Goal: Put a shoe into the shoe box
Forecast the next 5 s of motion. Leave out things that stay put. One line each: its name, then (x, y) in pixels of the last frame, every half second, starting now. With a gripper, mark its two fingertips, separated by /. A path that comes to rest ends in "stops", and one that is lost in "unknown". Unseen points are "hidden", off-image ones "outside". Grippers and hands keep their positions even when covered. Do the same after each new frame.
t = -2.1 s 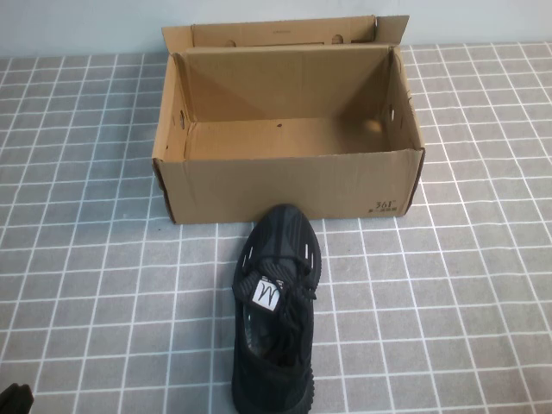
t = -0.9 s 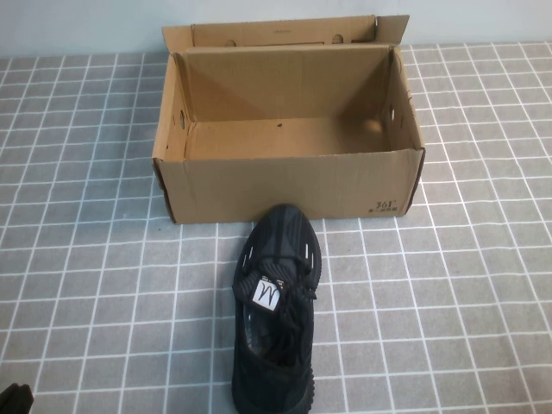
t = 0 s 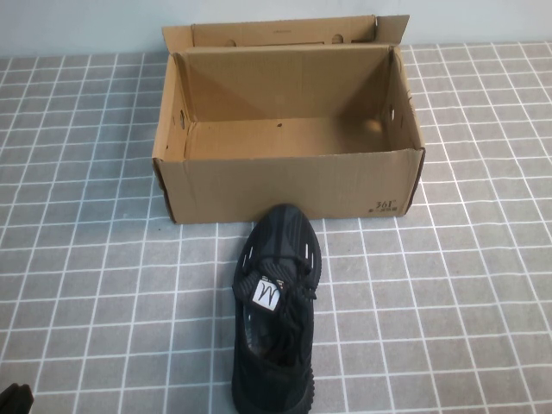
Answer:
black shoe: (275, 311) (275, 311) (275, 311) (275, 311) (275, 311) (275, 311) (275, 311) (275, 311) (298, 311) stops
robot's right gripper: outside outside (492, 258)/(492, 258) (363, 302)/(363, 302) (359, 304)/(360, 302) (353, 313)/(370, 277) (285, 319)/(300, 282) (240, 331)/(253, 295) (291, 296)/(304, 261) (272, 256)/(284, 220) (293, 294)/(300, 250)

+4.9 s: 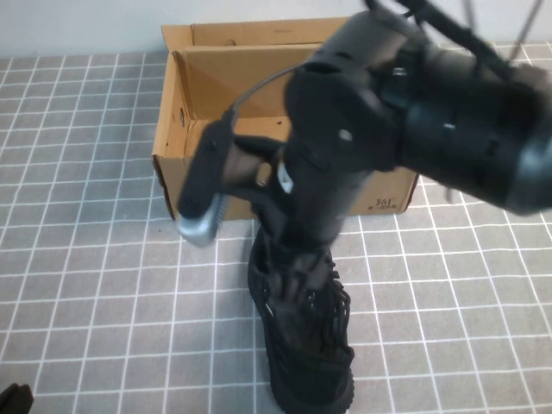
black shoe: (302, 312) (302, 312) (302, 312) (302, 312) (321, 317) (355, 261) (353, 264) (340, 262) (311, 237) (292, 171) (290, 115)
robot's left gripper: (23, 395)/(23, 395) (23, 395)/(23, 395) (23, 395)/(23, 395) (23, 395)/(23, 395) (23, 395)/(23, 395) (23, 395)/(23, 395) (23, 395)/(23, 395) outside (11, 296)/(11, 296) (94, 180)/(94, 180) (219, 120)/(219, 120)
robot's right gripper: (277, 278)/(288, 238) (291, 302)/(296, 247) (310, 289)/(314, 242) (297, 287)/(301, 254) (318, 277)/(318, 275) (350, 187)/(351, 186) (346, 179)/(346, 177) (339, 180)/(340, 178) (307, 144)/(308, 143) (292, 85)/(293, 84) (314, 39)/(315, 39)

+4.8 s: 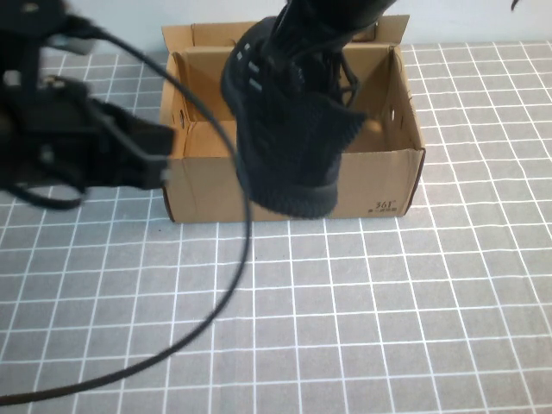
black shoe: (291, 118) (289, 111) (289, 108) (292, 107) (302, 102) (303, 102) (304, 102) (308, 111) (310, 117) (275, 88) (248, 62)
robot's left gripper: (171, 137)/(171, 137) (257, 99)/(281, 123) (298, 59)/(357, 108) (296, 60)/(355, 103) (255, 88)/(312, 118) (261, 93)/(311, 136) (268, 92)/(296, 116) (274, 92)/(278, 96) (275, 94)/(278, 97) (231, 84)/(233, 86) (219, 34)/(221, 36)
robot's right gripper: (304, 42)/(305, 41) (313, 45)/(314, 44) (312, 45)/(313, 44) (312, 44)/(313, 44) (314, 44)/(315, 43) (314, 44)/(316, 44) (314, 45)/(315, 44) (312, 46)/(313, 45) (293, 44)/(321, 32) outside (452, 104)/(459, 101)

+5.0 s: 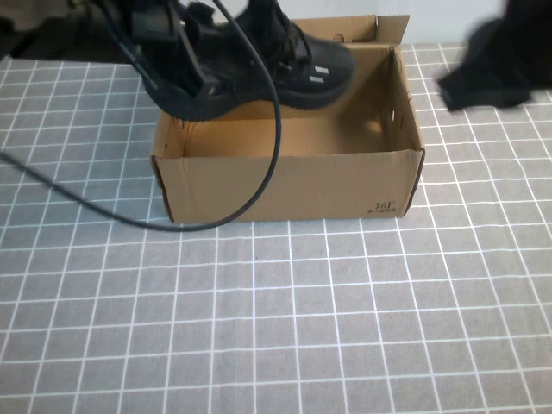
black shoe: (248, 62) (283, 57) (291, 82) (297, 102) (295, 103) (289, 114) (283, 125) stops
robot's left gripper: (219, 34)/(221, 36) (245, 26)/(247, 28) (260, 63)/(261, 65) (262, 82)/(263, 84) (256, 71)/(258, 76) (241, 48)/(254, 63) (229, 16)/(229, 17) outside (99, 17)/(99, 17) (4, 225)/(4, 225) (35, 343)/(35, 343)
robot's right gripper: (452, 104)/(459, 101) outside outside outside outside outside outside outside outside outside outside

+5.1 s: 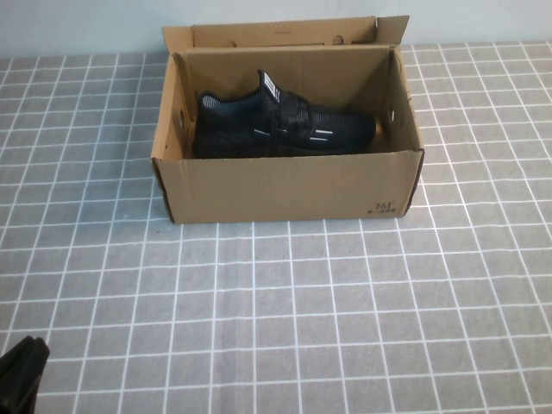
robot's left gripper: (37, 345)/(37, 345) (37, 345)/(37, 345) (37, 345)/(37, 345) (37, 345)/(37, 345) (39, 347)/(39, 347) (39, 347)/(39, 347) (39, 347)/(39, 347) outside outside stops

